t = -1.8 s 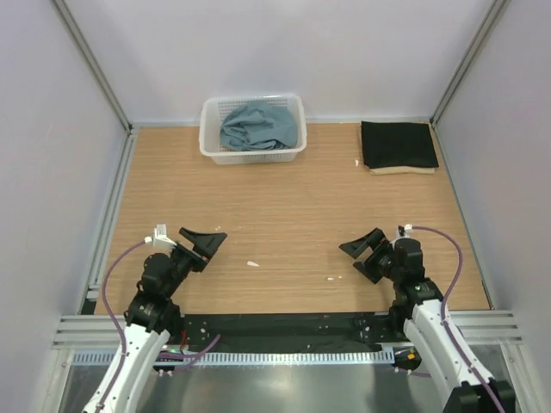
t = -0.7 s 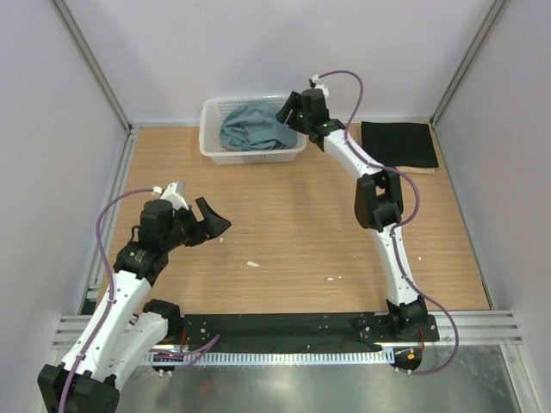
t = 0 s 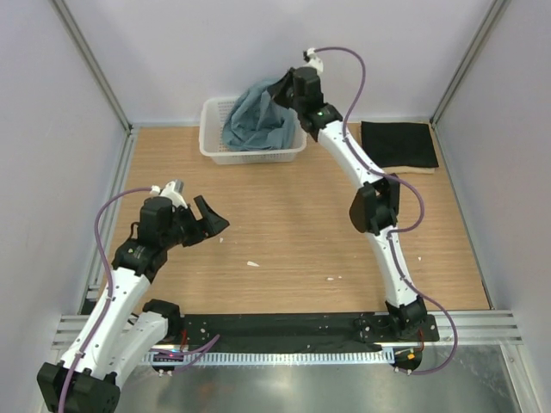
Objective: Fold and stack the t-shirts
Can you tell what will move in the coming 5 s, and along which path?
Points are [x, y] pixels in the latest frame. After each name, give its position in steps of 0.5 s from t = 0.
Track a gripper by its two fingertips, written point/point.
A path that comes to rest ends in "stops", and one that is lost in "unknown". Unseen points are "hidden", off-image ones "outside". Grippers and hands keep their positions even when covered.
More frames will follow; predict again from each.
blue-grey t-shirt: [259, 120] [281, 164] [291, 229] [292, 250] [292, 250] [292, 235] [301, 193] [266, 174] [229, 164] [267, 189] [321, 232]
robot's left gripper: [207, 230]/[227, 222] [205, 212]/[224, 204] [245, 218]/[264, 216] [237, 233]/[257, 228] [246, 230]/[256, 228] [249, 216]/[249, 216] [210, 136]/[210, 136] [123, 74]/[123, 74] [52, 85]/[52, 85] [273, 169]/[273, 169] [338, 275]/[351, 288]
robot's right gripper: [268, 89]/[268, 89] [286, 99]/[290, 99] [318, 239]/[343, 236] [319, 233]/[343, 233] [317, 232]/[336, 232] [327, 235]/[327, 235] [353, 180]/[353, 180] [356, 116]/[357, 116] [305, 62]/[306, 62] [380, 168]/[381, 169] [385, 211]/[411, 224]

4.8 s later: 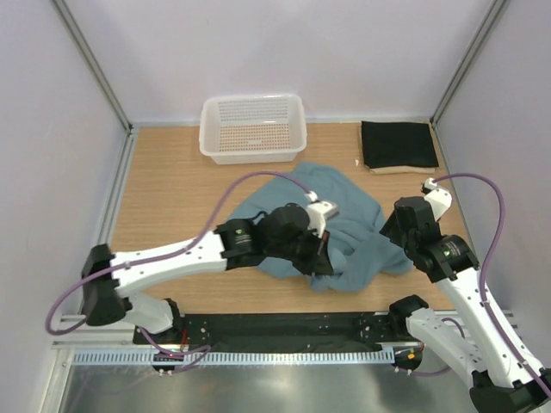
blue-grey t-shirt: [322, 229] [320, 235] [318, 240] [298, 242] [278, 244] [266, 245] [268, 244] [277, 223] [275, 218] stops
robot's left gripper: [333, 269]/[333, 269] [314, 227]/[334, 239] [258, 226]/[266, 226] [217, 251]/[224, 247] [202, 237]/[214, 230] [231, 233]/[242, 226] [243, 245]/[256, 238] [250, 198]/[262, 192] [225, 223]/[242, 214] [205, 264]/[223, 244] [203, 276]/[220, 256]
robot's right gripper: [388, 224]/[404, 233] [362, 201]/[388, 214] [332, 209]/[355, 215] [280, 202]/[301, 199] [249, 189]/[275, 184] [327, 219]/[346, 223] [327, 243]/[336, 245] [335, 197]/[341, 200] [324, 223]/[340, 226] [327, 249]/[339, 251] [326, 252]/[333, 254]

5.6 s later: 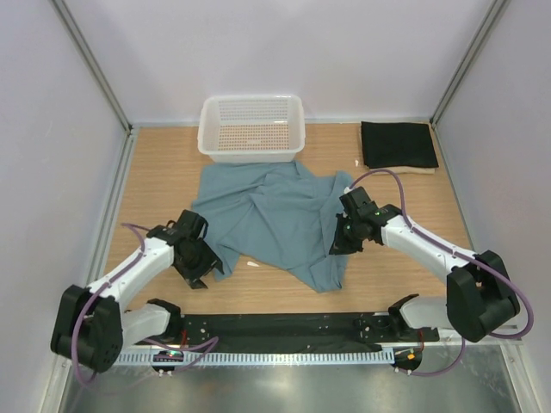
blue-grey t-shirt: [275, 218] [275, 218] [275, 218] [277, 216] [286, 204] [291, 184] [305, 210] [316, 244] [288, 193] [305, 181] [289, 222]
robot's left gripper: [207, 285]/[221, 272] [209, 282]/[220, 271] [216, 286]/[223, 273] [217, 280]/[217, 280] [193, 205]/[193, 204] [161, 163]/[161, 163] [79, 138]/[79, 138] [126, 98]/[126, 98] [119, 89]/[119, 89] outside [72, 80]/[72, 80]
robot's right gripper: [332, 253]/[332, 253] [332, 252]/[332, 252] [332, 252]/[332, 252] [335, 248]/[335, 248] [365, 202]/[365, 202] [438, 125]/[438, 125] outside [521, 76]/[521, 76] [452, 49]/[452, 49] outside [489, 11]/[489, 11]

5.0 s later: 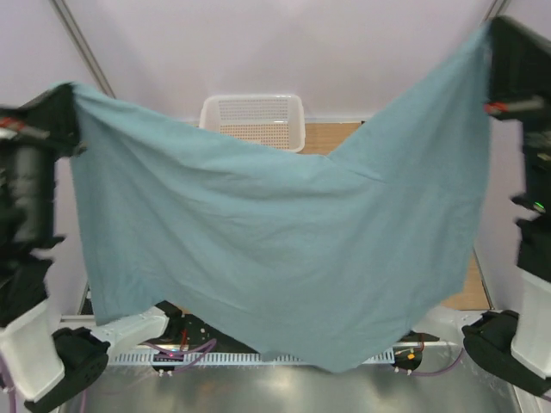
blue-grey t-shirt: [288, 222] [271, 242] [279, 234] [278, 242] [277, 247] [276, 248] [276, 248] [277, 247] stops
robot's left gripper: [72, 80]/[72, 79] [174, 155]/[174, 155] [182, 165]/[182, 165] [180, 167]/[180, 167] [178, 178]/[178, 178] [162, 193]/[177, 189] [177, 177]/[180, 176] [187, 200]/[189, 199] [177, 210]/[188, 203] [173, 220]/[179, 214] [165, 217]/[170, 211]
robot's right gripper: [488, 11]/[488, 11] [356, 104]/[356, 104] [355, 126]/[355, 126] [356, 148]/[356, 148] [350, 196]/[350, 196] [341, 231]/[347, 233] [345, 215]/[358, 221] [354, 212]/[364, 218] [353, 196]/[370, 202] [315, 205]/[327, 206] [324, 216]/[335, 218]

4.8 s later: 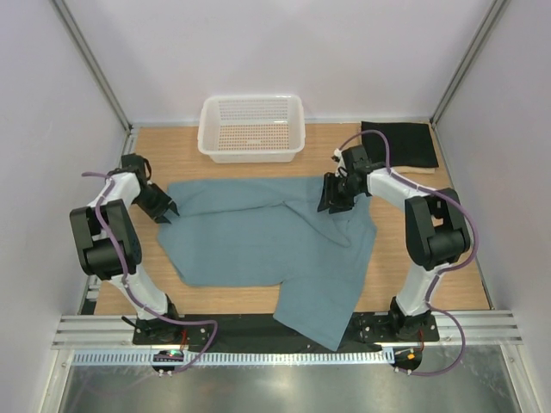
robot's left gripper: [171, 221]/[177, 215] [164, 216]/[169, 211] [151, 249]/[153, 245] [166, 268]/[168, 262] [166, 267]/[168, 260] [163, 265]/[166, 259] [156, 257]/[156, 257] [169, 253]/[169, 253] [167, 267]/[167, 267] [173, 264]/[173, 264] [168, 271]/[168, 271]
robot's right gripper: [319, 210]/[329, 212] [328, 226]/[339, 228] [320, 227]/[330, 227] [323, 233]/[333, 233] stops

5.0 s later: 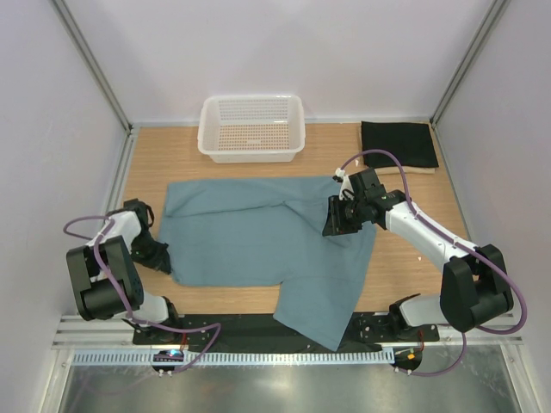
robot's left gripper: [167, 273]/[167, 273] [156, 273]/[156, 273] [163, 268]/[166, 264] [156, 278]/[162, 270] [137, 277]/[138, 275] [163, 267]/[163, 267] [154, 286]/[154, 286] [137, 242]/[137, 242] [184, 207]/[190, 203] [191, 210]/[195, 208] [183, 220]/[186, 217]
robot's right gripper: [323, 234]/[330, 233] [323, 236]/[329, 235] [324, 235]/[330, 235] [324, 235]/[330, 235] [324, 236]/[329, 235] [324, 236]/[329, 235] [324, 236]/[329, 235] [324, 237]/[330, 237] [338, 222]/[353, 226] [326, 200]/[334, 204] [317, 199]/[324, 202]

